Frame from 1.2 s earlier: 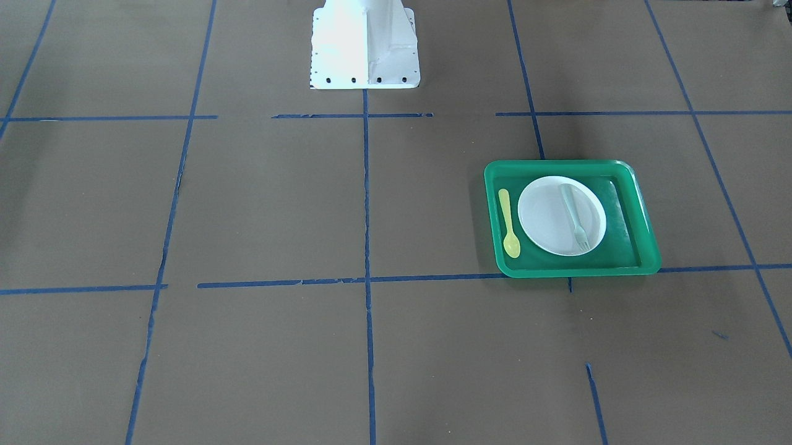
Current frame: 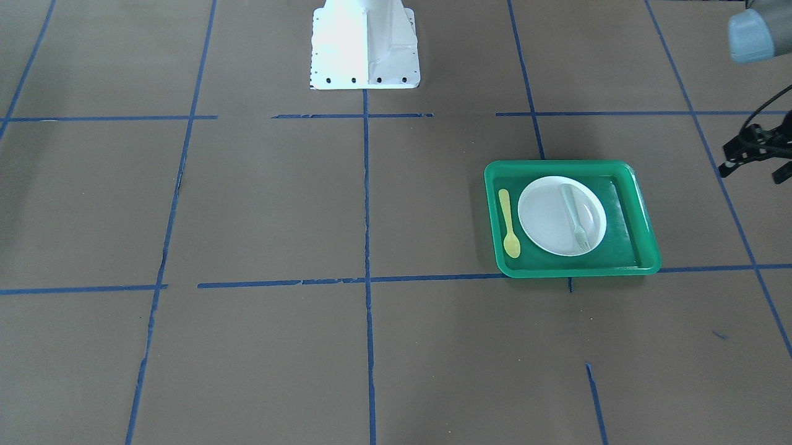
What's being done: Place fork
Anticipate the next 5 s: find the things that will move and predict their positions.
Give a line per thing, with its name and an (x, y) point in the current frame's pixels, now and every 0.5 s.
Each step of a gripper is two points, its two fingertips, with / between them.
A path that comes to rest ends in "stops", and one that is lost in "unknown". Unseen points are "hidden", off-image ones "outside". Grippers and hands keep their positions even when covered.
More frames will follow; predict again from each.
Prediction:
pale green plastic fork: (575, 216) (575, 216) (575, 216) (575, 216) (575, 216) (576, 216) (577, 216) (586, 218) (608, 221) (630, 225) (625, 224)
robot's left gripper: (771, 180)/(723, 173) (653, 208)/(610, 204) (609, 220)/(571, 218) (593, 223)/(567, 223) (589, 221)/(564, 221) (585, 219)/(562, 219) (575, 219)/(572, 218) (575, 207)/(571, 207) (612, 212)/(609, 212) (624, 218)/(620, 218) (625, 220)/(619, 220)

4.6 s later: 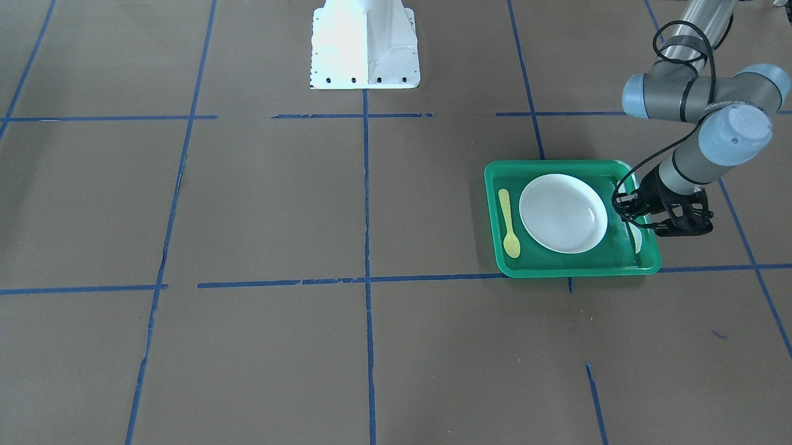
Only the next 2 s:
pale green plastic fork: (632, 225) (624, 224) (615, 223) stops
robot's left gripper: (624, 219)/(621, 219) (626, 220)/(618, 220) (659, 218)/(622, 218) (791, 211)/(742, 210) outside

